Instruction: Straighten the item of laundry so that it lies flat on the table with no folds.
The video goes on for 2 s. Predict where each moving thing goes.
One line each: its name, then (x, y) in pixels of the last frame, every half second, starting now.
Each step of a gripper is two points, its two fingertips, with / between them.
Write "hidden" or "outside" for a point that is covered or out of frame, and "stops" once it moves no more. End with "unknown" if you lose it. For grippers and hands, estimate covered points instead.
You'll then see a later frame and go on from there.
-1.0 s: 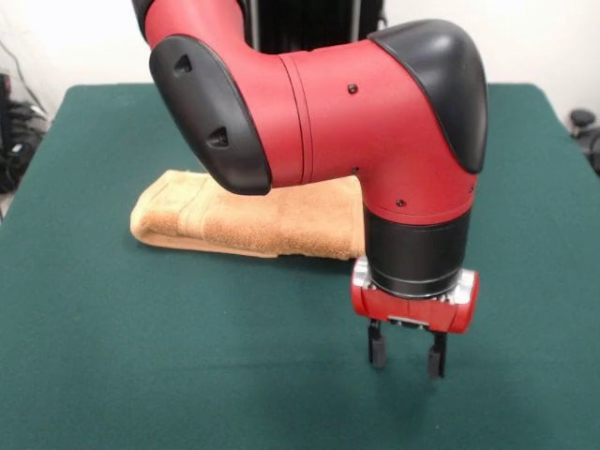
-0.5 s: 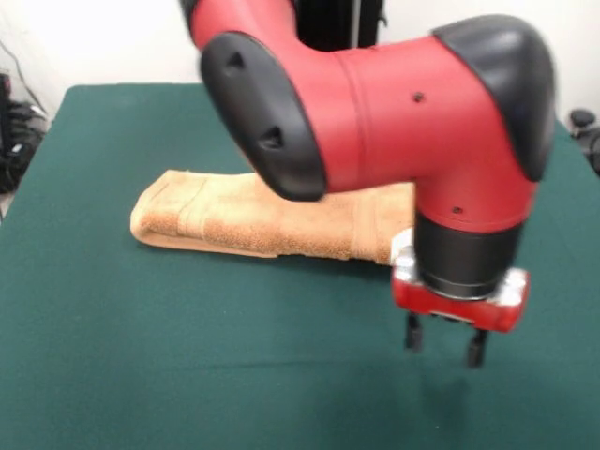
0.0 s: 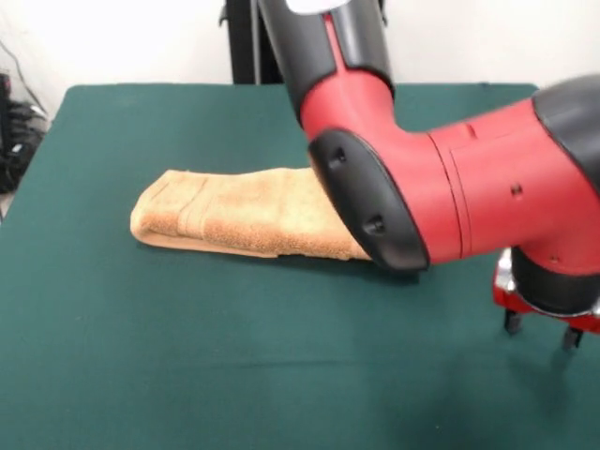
gripper: (571, 344)/(526, 331) (570, 353)/(526, 338) (530, 348)/(488, 332) (470, 347)/(431, 330) (406, 320)/(367, 306)

